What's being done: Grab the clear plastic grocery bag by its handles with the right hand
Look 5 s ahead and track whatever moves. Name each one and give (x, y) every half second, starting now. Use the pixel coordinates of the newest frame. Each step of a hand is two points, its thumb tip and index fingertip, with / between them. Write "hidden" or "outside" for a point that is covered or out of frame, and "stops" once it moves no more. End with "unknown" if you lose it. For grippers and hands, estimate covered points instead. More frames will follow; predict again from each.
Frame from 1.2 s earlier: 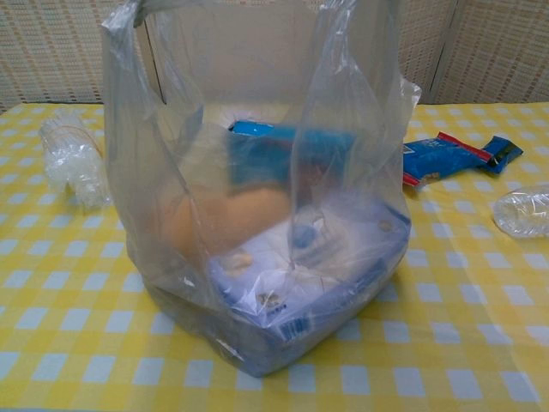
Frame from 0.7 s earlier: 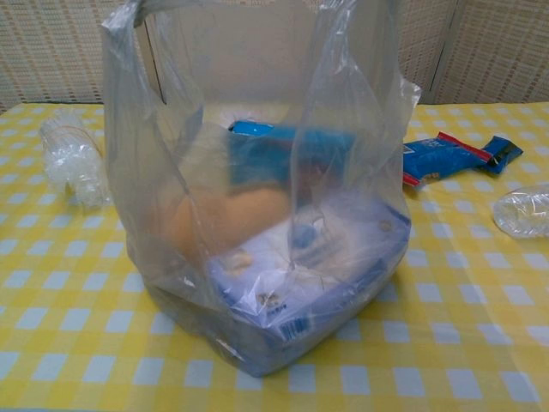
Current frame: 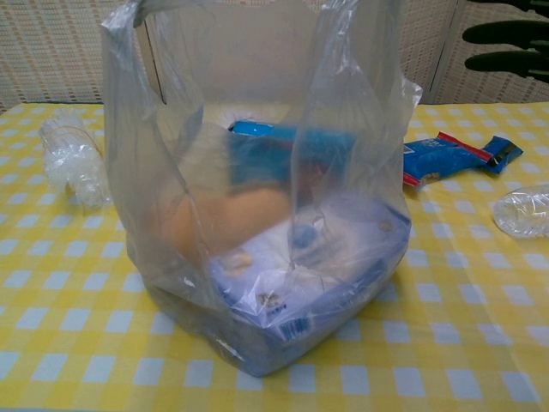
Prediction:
black five-fingered robot hand: (547, 47)/(482, 0) (531, 64)/(413, 0) (511, 90)/(398, 0) (492, 102)/(391, 5) (446, 98)/(355, 7) (401, 72)/(314, 3) (352, 58)/(274, 2) (292, 82)/(235, 12) (220, 100)/(186, 30) (155, 96)/(139, 26) (99, 59)/(103, 9)

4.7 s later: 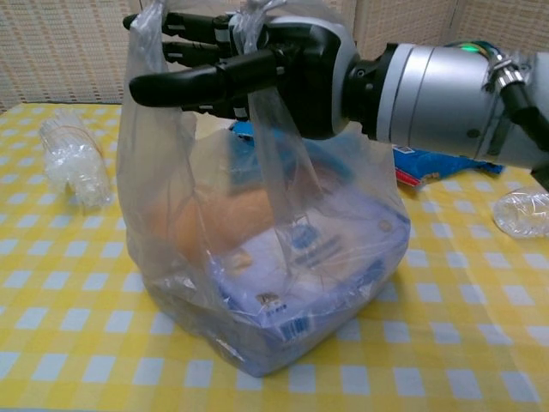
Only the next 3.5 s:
clear plastic bag of groceries: (255, 185) (240, 184) (240, 182) (230, 182) (223, 183) (228, 181) (221, 156) (214, 137)
black five-fingered robot hand: (131, 90)/(124, 22) (78, 38)/(89, 0) (68, 4)/(73, 0) (11, 1)/(29, 0) (17, 0)/(8, 0) (73, 0)/(50, 0) outside outside

